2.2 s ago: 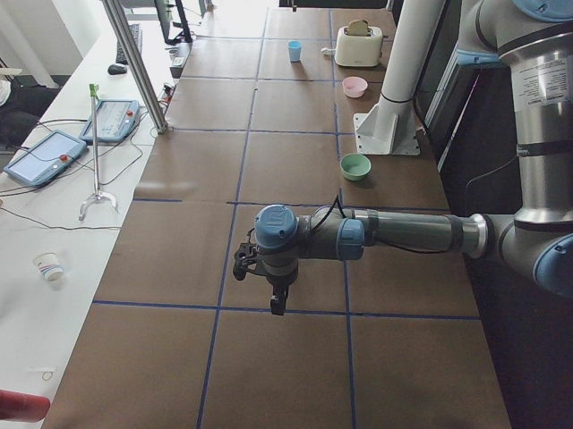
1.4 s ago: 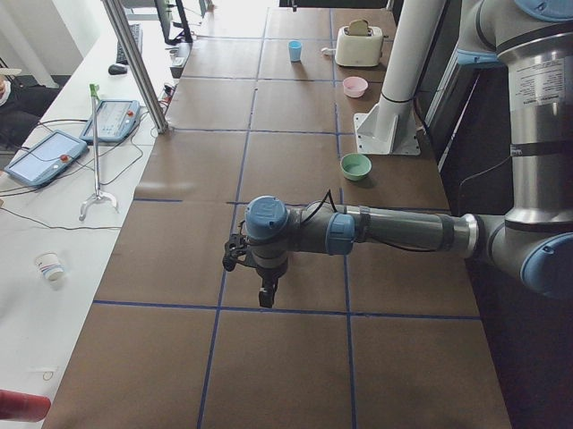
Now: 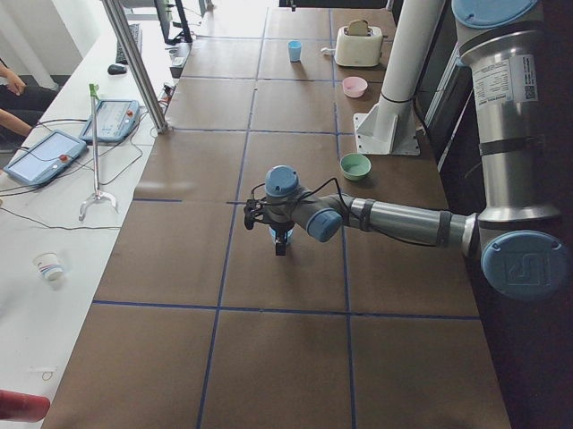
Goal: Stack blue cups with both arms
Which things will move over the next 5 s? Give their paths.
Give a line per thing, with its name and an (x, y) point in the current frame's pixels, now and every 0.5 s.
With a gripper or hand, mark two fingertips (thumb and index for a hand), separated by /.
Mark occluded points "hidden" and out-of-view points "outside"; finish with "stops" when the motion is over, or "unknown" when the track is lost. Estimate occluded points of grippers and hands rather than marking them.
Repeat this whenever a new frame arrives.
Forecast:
light blue cup: (281, 234) (281, 234) (281, 234) (280, 226) (275, 190) (270, 154) (267, 123) (274, 124) stops
person's hand: (15, 90)/(20, 95) (25, 92)/(30, 97) stops
robot's left gripper: (282, 252)/(284, 227) (283, 253)/(283, 229) (278, 255)/(279, 235) (277, 245)/(277, 240) (276, 219)/(276, 218) (266, 163)/(266, 162) (270, 132)/(270, 131) (279, 131)/(279, 130) (279, 134)/(278, 123) (268, 149)/(272, 133) (246, 217)/(259, 197)
robot's right gripper: (293, 9)/(289, 3) (293, 9)/(289, 3) (293, 9)/(289, 3) (293, 9)/(289, 3) (293, 9)/(289, 3) (293, 9)/(289, 3) (293, 9)/(289, 3) (293, 9)/(289, 3) (292, 9)/(288, 3) (287, 8)/(283, 1) (281, 9)/(279, 3)

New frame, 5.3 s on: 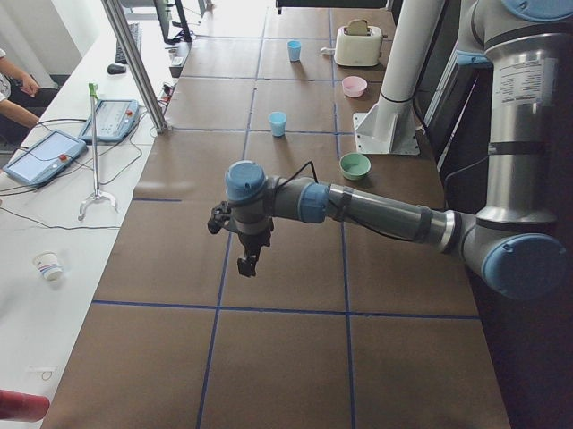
light blue cup: (295, 51) (295, 51) (295, 51) (294, 51) (293, 51) (290, 56) (285, 75) (279, 94) (278, 105) (278, 115) (278, 122)
robot's left gripper: (254, 273)/(267, 247) (275, 311)/(286, 279) stops
robot's right gripper: (279, 13)/(277, 6) (286, 28)/(285, 21) (296, 39)/(295, 31) (297, 45)/(296, 37) (296, 45)/(295, 44) (287, 47)/(287, 46) (277, 59)/(277, 58) (278, 87)/(278, 86) (278, 98)/(278, 98) (277, 104)/(279, 102) (269, 99)/(275, 89)

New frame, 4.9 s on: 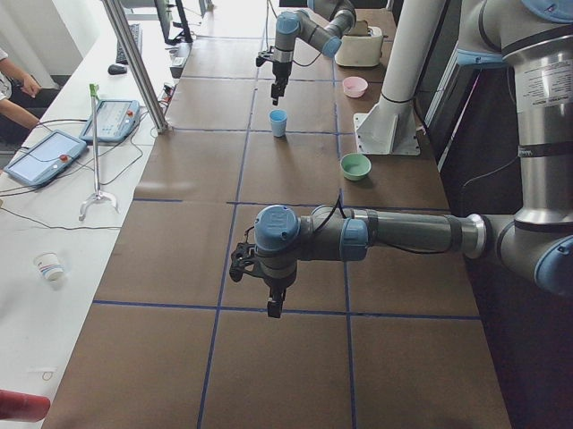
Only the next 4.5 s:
robot's left gripper: (278, 311)/(285, 279) (279, 316)/(285, 283) (283, 323)/(288, 290) stops
robot's right gripper: (272, 103)/(278, 95) (256, 71)/(259, 62) (268, 32)/(265, 25) (294, 13)/(291, 6) stops

